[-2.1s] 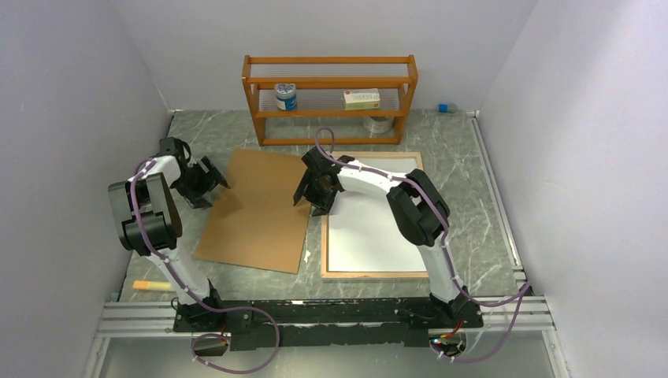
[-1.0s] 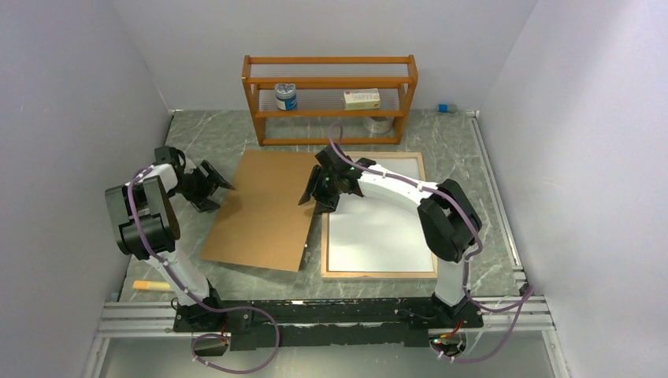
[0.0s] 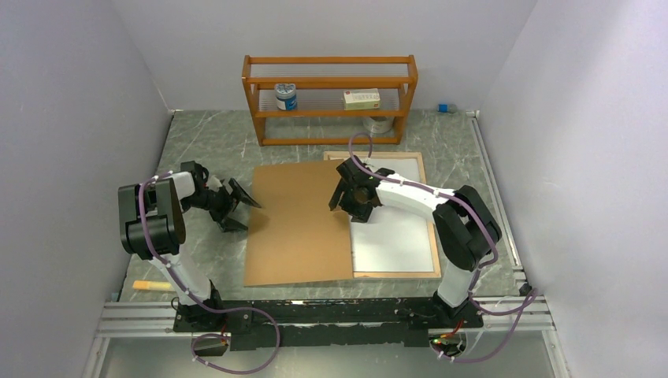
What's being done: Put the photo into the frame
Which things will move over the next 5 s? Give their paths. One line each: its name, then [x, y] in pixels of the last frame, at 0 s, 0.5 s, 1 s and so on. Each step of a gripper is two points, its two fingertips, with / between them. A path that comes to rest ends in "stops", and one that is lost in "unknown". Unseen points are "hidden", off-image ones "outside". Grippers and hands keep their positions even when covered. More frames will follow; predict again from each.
brown backing board: [299, 221] [299, 221] [292, 213] [287, 207] [314, 189] [358, 155] [393, 137] [410, 142] [407, 144] [379, 164] [355, 182]
wooden picture frame with white sheet: [379, 214] [379, 214] [379, 214] [379, 214] [379, 214] [379, 214] [379, 214] [378, 214] [366, 215] [328, 213] [323, 213]
robot's left gripper: [247, 228]/[260, 207] [247, 228]/[260, 208] [245, 228]/[258, 208] [245, 228]/[258, 208] [242, 211]/[256, 191] [277, 206]/[290, 193] [314, 208]/[327, 202] [318, 209]/[327, 208] [307, 214]/[313, 213] [265, 219]/[274, 217] [255, 212]/[275, 206]
robot's right gripper: [333, 209]/[353, 218] [329, 211]/[347, 218] [322, 199]/[329, 201] [314, 198]/[314, 198] [343, 180]/[343, 180] [387, 162]/[387, 162] [418, 158]/[418, 158] [430, 162]/[430, 162] [428, 161]/[429, 161] [405, 174]/[405, 174] [389, 184]/[389, 184]

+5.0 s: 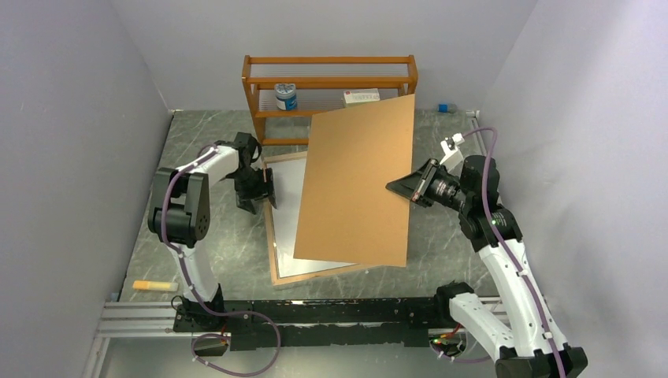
brown backing board: [356, 183] [342, 173] [331, 164] [298, 165] [255, 172] [226, 191] [218, 185] [216, 184] [234, 202] [250, 203] [265, 188]
robot's left gripper: [255, 212]/[275, 206] [252, 172]/[274, 162] [281, 147]/[284, 141] [265, 136]/[265, 136] [211, 148]/[211, 148] [184, 150]/[184, 150] [181, 144]/[181, 144] [179, 142]/[179, 142] [174, 142]/[203, 120] [185, 136]/[211, 114] [207, 182]/[229, 159]
robot's right gripper: [389, 184]/[389, 184] [382, 174]/[382, 174] [375, 166]/[375, 166] [369, 158]/[374, 166] [343, 170]/[364, 176] [228, 202]/[258, 187] [226, 226]/[244, 208] [243, 216]/[244, 215] [260, 206]/[260, 205] [288, 182]/[288, 182] [312, 172]/[312, 172]

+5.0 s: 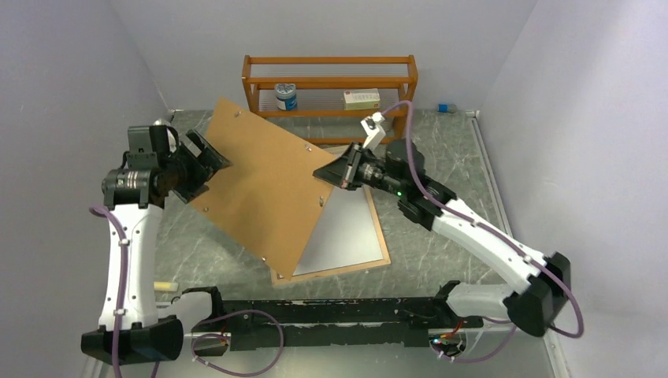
brown backing board: [266, 187] [275, 144] [298, 120] [310, 108] [312, 107] [316, 119] [318, 128] [318, 135] [320, 147] [324, 186] [327, 202]
robot's left gripper: [208, 185]/[230, 162] [209, 183]/[230, 162] [239, 156]/[248, 145] [254, 116]/[253, 113] [252, 106]/[252, 106] [254, 111]/[254, 111] [257, 119]/[257, 119] [258, 121]/[258, 121] [261, 139]/[260, 132] [248, 170]/[260, 151] [249, 204]/[263, 186]
robot's right gripper: [315, 171]/[315, 171] [344, 152]/[344, 152] [366, 147]/[366, 147] [387, 148]/[387, 148] [386, 153]/[388, 158] [402, 158]/[417, 170] [376, 119]/[399, 130] [371, 128]/[378, 135] [366, 138]/[366, 138] [365, 179]/[365, 179] [362, 194]/[362, 194]

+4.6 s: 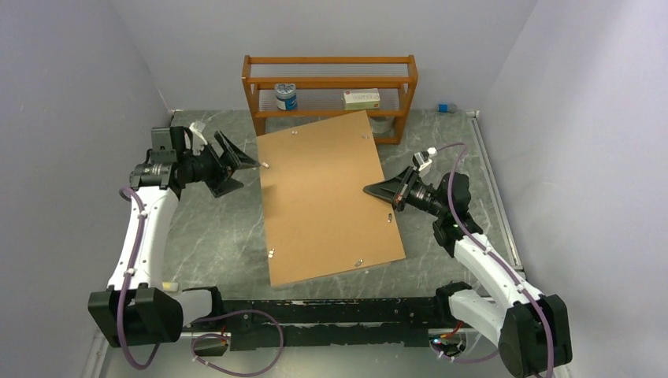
brown backing board: [326, 197] [328, 205] [325, 206] [322, 205] [320, 205] [319, 206] [319, 208] stops
robot's left gripper: [243, 183]/[258, 164] [251, 209]/[265, 191] [256, 213]/[265, 202] [260, 218]/[265, 212] [262, 216]/[267, 210] [262, 216]/[266, 210] [262, 218]/[267, 210] [262, 218]/[268, 209] [261, 218]/[270, 206] [261, 219]/[268, 209] [263, 217]/[267, 212]
robot's right gripper: [365, 188]/[365, 188] [361, 196]/[361, 196] [356, 195]/[356, 195] [350, 191]/[350, 191] [346, 193]/[346, 193] [343, 200]/[348, 204] [342, 201]/[358, 208] [341, 205]/[361, 209] [346, 198]/[373, 200] [355, 209]/[380, 210] [360, 229]/[377, 228]

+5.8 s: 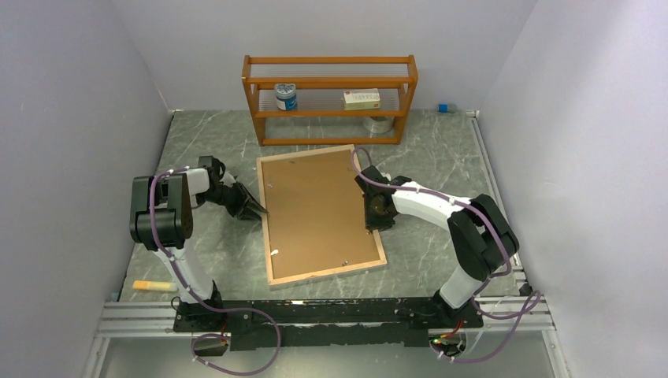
robot's right gripper: [371, 229]/[379, 229] [353, 197]/[375, 197] [349, 178]/[370, 176] [349, 169]/[362, 167] [354, 166]/[361, 165] [354, 166]/[363, 165] [327, 164]/[334, 164] [284, 187]/[290, 187] [271, 184]/[276, 184] [267, 186]/[270, 186] [262, 185]/[267, 186]

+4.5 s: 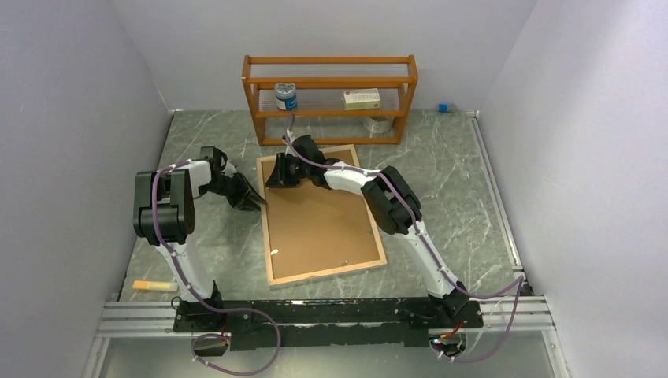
robot's right gripper: [267, 186]/[270, 186] [261, 185]/[267, 186] [260, 183]/[266, 183] [267, 184]/[273, 184] [260, 180]/[266, 179] [259, 184]/[265, 183] [267, 180]/[274, 180] [264, 187]/[269, 187] [260, 185]/[267, 185] [279, 195]/[287, 194] [268, 248]/[283, 244]

